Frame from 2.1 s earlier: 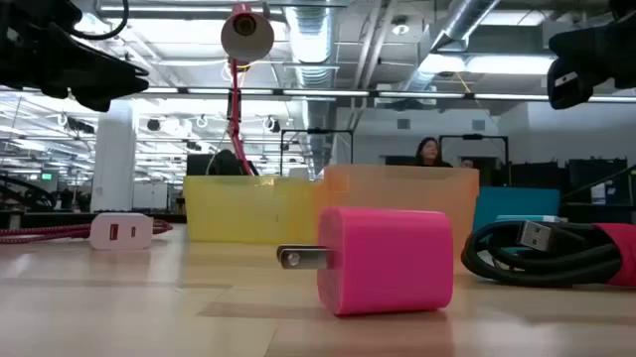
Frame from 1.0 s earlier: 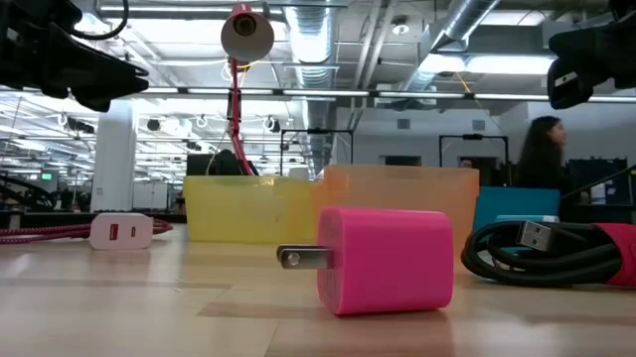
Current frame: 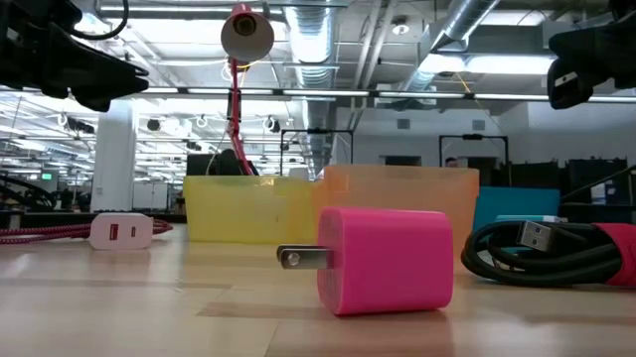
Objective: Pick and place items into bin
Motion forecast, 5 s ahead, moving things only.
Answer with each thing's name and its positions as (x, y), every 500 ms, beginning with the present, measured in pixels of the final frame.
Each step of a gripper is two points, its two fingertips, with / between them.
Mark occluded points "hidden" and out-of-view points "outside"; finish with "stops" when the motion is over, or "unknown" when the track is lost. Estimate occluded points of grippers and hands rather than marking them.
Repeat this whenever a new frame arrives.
red braided cable: (81, 231) (81, 231) (81, 231) (81, 231) (81, 231) (81, 231) (81, 231) (81, 230) (81, 230) (95, 226) (152, 111)
robot's left gripper: (145, 86)/(134, 78) (145, 86)/(134, 78) (147, 78)/(136, 63) (145, 103)/(140, 90) (142, 99)/(140, 94) (98, 191)/(95, 198) (99, 209)/(97, 215) (87, 217)/(84, 223) (87, 236)/(87, 241) (101, 230)/(102, 230) (155, 112)/(155, 113)
robot's right gripper: (553, 41)/(552, 42) (553, 41)/(552, 42) (553, 41)/(552, 42) (553, 41)/(552, 42) (553, 41)/(552, 42) (553, 41)/(552, 42) (554, 24)/(553, 25) outside outside (432, 28)/(431, 29) (396, 47)/(396, 48)

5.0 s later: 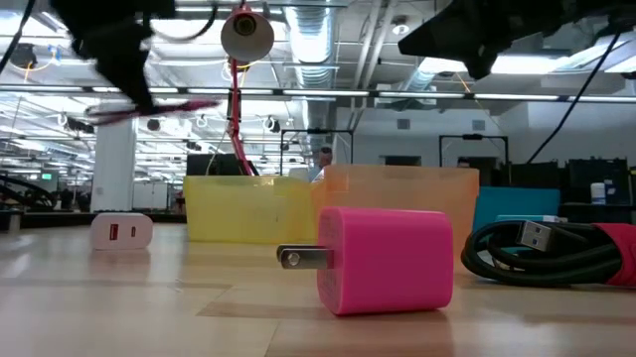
black USB cable with red strap: (566, 254) (566, 254) (566, 254) (566, 254) (566, 254) (566, 254) (567, 254) (569, 254) (563, 230) (532, 22) (296, 28)
robot's left gripper: (155, 112)/(155, 113) (265, 123)/(266, 123) (263, 210)/(264, 210) (261, 213)/(270, 215) (275, 125)/(285, 121) (256, 52)/(264, 46) (254, 62)/(262, 57) (250, 66)/(258, 62) (250, 66)/(258, 61) (243, 41)/(250, 36) outside
robot's right gripper: (396, 47)/(396, 48) (392, 49)/(392, 50) (396, 43)/(396, 44) (398, 47)/(398, 48) (409, 12)/(402, 27) (575, 60)/(527, 105) outside/(597, 223) outside/(587, 261) outside/(600, 277) (504, 4)/(484, 36) (287, 43)/(290, 45)

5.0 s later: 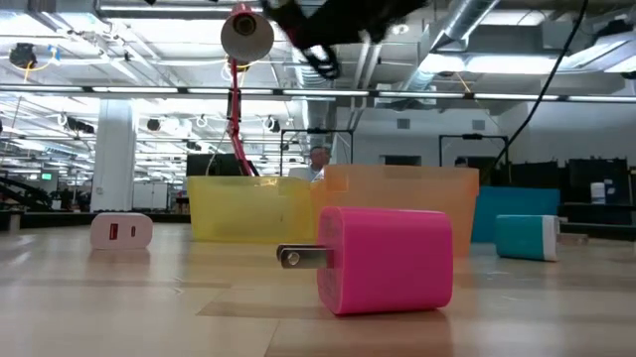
black USB cable with red strap: (296, 28) (255, 128) hidden hidden hidden hidden hidden hidden hidden hidden hidden
yellow plastic bin: (255, 209) (255, 209) (247, 209) (240, 209) stops
orange plastic bin: (396, 211) (396, 211) (379, 211) (365, 210) stops
robot's left gripper: outside (207, 13)/(212, 7) (198, 26)/(202, 20) (197, 27)/(201, 21) (179, 56)/(180, 49) (122, 128)/(108, 121) (85, 200)/(60, 200) (98, 182)/(70, 182) (134, 170)/(105, 173) (140, 176)/(92, 181) (154, 188)/(103, 197)
robot's right gripper: (287, 43)/(290, 45) (257, 145)/(258, 142) (269, 200)/(267, 195) (256, 186)/(253, 174) (255, 148)/(252, 137) (311, 16)/(308, 23) outside outside stops

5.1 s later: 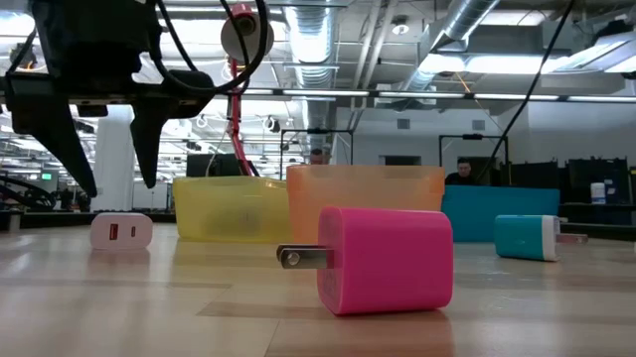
pale pink dual-port charger: (121, 231) (152, 230) (174, 229) (174, 230) (183, 230) (190, 230) (188, 230) (171, 232) (165, 233) (187, 192) (279, 118)
robot's left gripper: (154, 188)/(103, 197) (183, 231)/(140, 248) (176, 238)/(132, 253) (177, 238)/(137, 253) (193, 230)/(160, 248) (207, 225)/(178, 242) (208, 224)/(176, 243) (194, 234)/(149, 253) (186, 240)/(140, 255) (189, 229)/(160, 233) (311, 91)/(298, 83)
robot's right gripper: outside outside outside outside outside outside outside outside outside outside outside/(434, 5)

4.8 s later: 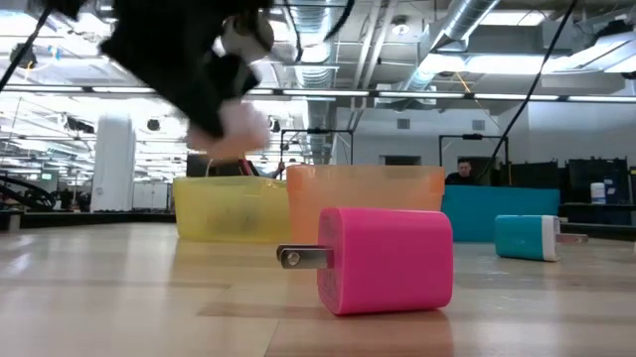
pale pink dual-port charger: (229, 130) (355, 100) hidden hidden hidden hidden hidden hidden hidden hidden hidden
robot's left gripper: (250, 151)/(230, 142) (359, 114)/(363, 108) (366, 222)/(366, 226) (380, 200)/(381, 206) (363, 79)/(361, 74) outside (171, 91)/(156, 78) (174, 109)/(164, 97) (178, 106)/(168, 95) (173, 110)/(163, 99) (174, 109)/(163, 99)
robot's right gripper: outside outside outside outside outside (567, 29)/(570, 40) (532, 88)/(531, 108) (548, 122)/(541, 142) (534, 139)/(523, 157) (543, 111)/(537, 124) (515, 185)/(525, 196)

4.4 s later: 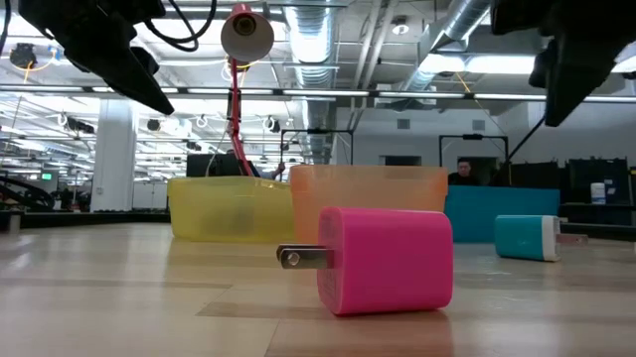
teal and white charger: (531, 238) (531, 238) (531, 238) (526, 218) (513, 168) (505, 138) hidden hidden hidden hidden hidden
robot's right gripper: (553, 114)/(547, 126) (512, 172)/(520, 185) (508, 206)/(515, 211) (526, 240)/(530, 239) (523, 235)/(525, 235) (421, 59)/(427, 79) (350, 145)/(362, 151) (353, 204)/(365, 206) (351, 203)/(364, 207) (361, 81)/(365, 101) outside

